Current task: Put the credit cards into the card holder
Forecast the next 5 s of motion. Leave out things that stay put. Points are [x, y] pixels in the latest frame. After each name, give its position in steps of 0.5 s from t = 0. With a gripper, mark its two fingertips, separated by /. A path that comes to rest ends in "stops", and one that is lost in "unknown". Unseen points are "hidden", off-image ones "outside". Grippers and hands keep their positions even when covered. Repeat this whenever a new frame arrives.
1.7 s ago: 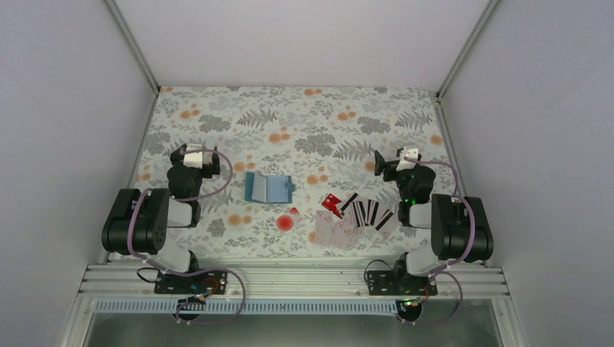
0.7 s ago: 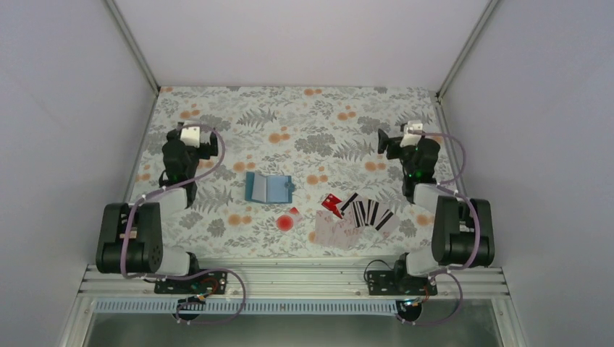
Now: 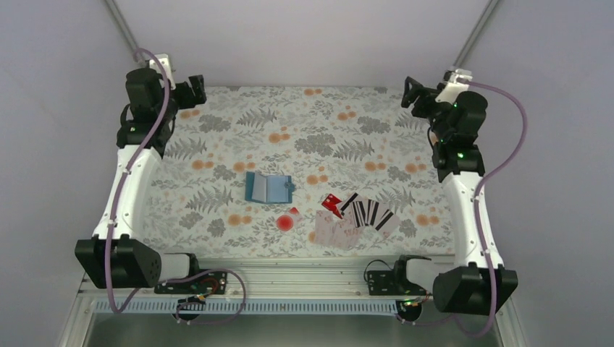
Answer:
robot's left gripper: [168, 82]/[201, 77] [169, 110]/[201, 102] [184, 135]/[216, 128] [197, 162]/[228, 158] [197, 176]/[227, 172] [202, 190]/[232, 186] [206, 194]/[236, 190] [210, 201]/[239, 197] stops
robot's right gripper: [407, 78]/[439, 85] [407, 88]/[436, 101] [393, 118]/[420, 132] [393, 126]/[421, 139] [396, 125]/[420, 142] [372, 172]/[396, 193] [339, 207]/[368, 222] [329, 220]/[358, 232] [330, 224]/[355, 232] [335, 229]/[356, 236] [335, 229]/[355, 234]

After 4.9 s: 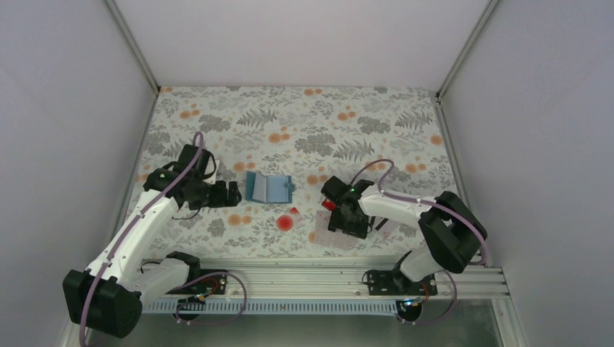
pale pink credit card: [339, 232] [339, 231] [333, 221] [321, 203] [311, 186] [310, 180] [310, 179] [309, 176] [299, 165] [278, 154] [269, 156]
robot's left gripper: [211, 201]/[240, 198] [211, 201]/[240, 198] [217, 188]/[246, 186] [241, 175]/[262, 177] [268, 175]/[284, 181] [290, 176]/[304, 181] [299, 173]/[308, 177] [304, 175]/[305, 175] [299, 169]/[299, 169] [269, 166]/[269, 166] [265, 158]/[266, 158]
robot's right gripper: [335, 229]/[355, 234] [336, 229]/[353, 232] [329, 212]/[346, 217] [317, 188]/[333, 195] [306, 170]/[321, 179] [304, 166]/[318, 175] [305, 166]/[319, 175] [306, 165]/[320, 173] [305, 155]/[331, 171] [319, 146]/[346, 155] [311, 143]/[342, 141]

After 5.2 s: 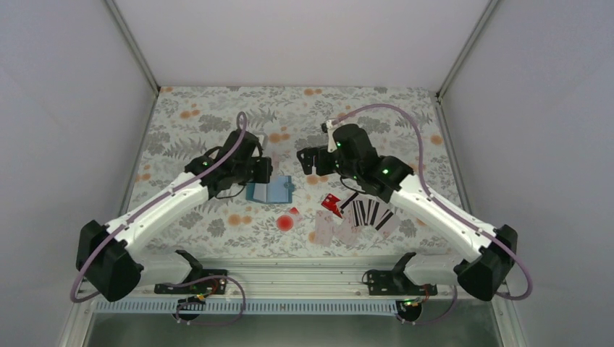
pale pink credit card: [272, 162] [265, 178] [261, 187] [261, 187] [262, 187] [263, 186] stops
robot's left gripper: [270, 168]/[271, 168] [265, 176]/[265, 176] [258, 185]/[258, 185] [259, 189]/[259, 189] [260, 189]/[260, 189] stops
robot's right gripper: [298, 153]/[327, 148] [287, 166]/[314, 161] [283, 177]/[305, 174] [285, 180]/[301, 177] [287, 184]/[302, 182] [289, 187]/[302, 186] [290, 192]/[302, 191] [291, 194]/[299, 193] [291, 194]/[296, 194] stops

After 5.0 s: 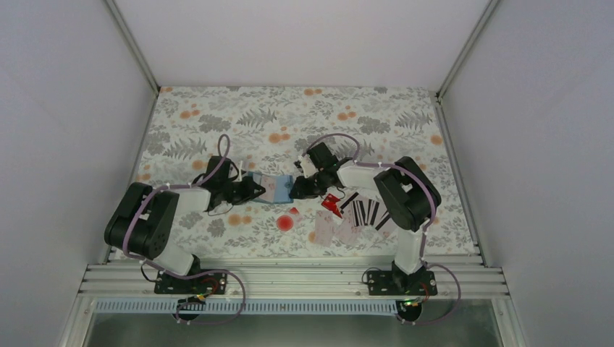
robot's left gripper: [264, 190]/[264, 190] [262, 191]/[263, 191] [263, 191]/[263, 191] [264, 191]/[264, 191] [263, 191]/[268, 188] [251, 189]/[264, 185] [252, 180]/[266, 179] [255, 182]/[265, 183] [256, 185]/[266, 186] stops
robot's right gripper: [290, 196]/[294, 196] [290, 197]/[292, 197] [290, 196]/[291, 196] [290, 196]/[291, 196] [289, 196]/[290, 196] [289, 196]/[290, 196] [291, 194]/[292, 194] [287, 202]/[288, 201] [280, 206]/[281, 206] stops

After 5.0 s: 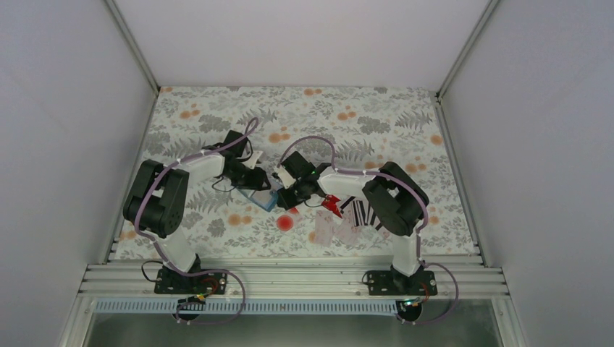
robot's left gripper: [260, 186]/[270, 187] [261, 189]/[271, 189] [262, 192]/[272, 191] [261, 189]/[271, 187] [256, 185]/[262, 185] [259, 186]/[265, 186] [256, 194]/[262, 194] [257, 196]/[262, 197] stops
robot's right gripper: [278, 204]/[280, 204] [281, 201]/[282, 200] [290, 189]/[291, 188] [296, 185]/[298, 184] [282, 184]/[291, 181] [269, 183]/[277, 179] [268, 190]/[276, 188] [271, 188]/[281, 186] stops

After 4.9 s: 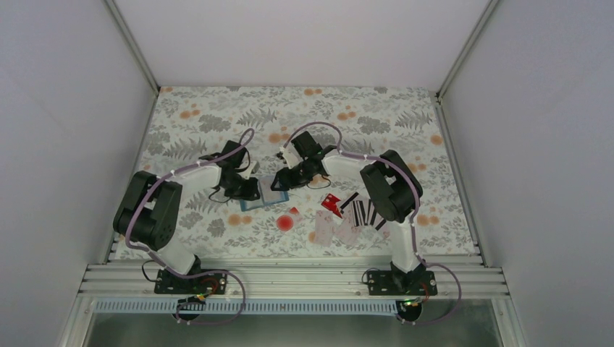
pale pink credit card: [272, 191] [272, 191] [271, 191] [270, 190] [269, 189] [268, 189] [267, 189] [262, 190] [259, 192] [254, 195] [251, 196]
robot's left gripper: [253, 197]/[258, 197] [252, 197]/[257, 197] [254, 197]/[259, 197] [255, 197]/[260, 197] [256, 197]/[260, 197] [256, 197]/[260, 197] [256, 197]/[260, 197] [255, 196]/[260, 196] [248, 193]/[253, 193] [242, 187]/[247, 186] [231, 187]/[236, 185]
robot's right gripper: [272, 188]/[281, 186] [271, 189]/[279, 188] [268, 188]/[276, 188] [275, 186]/[284, 185] [272, 188]/[280, 187] [276, 189]/[279, 188] [271, 191]/[276, 191] [265, 187]/[270, 187] [263, 188]/[271, 187] [253, 189]/[260, 187] [243, 197]/[250, 196]

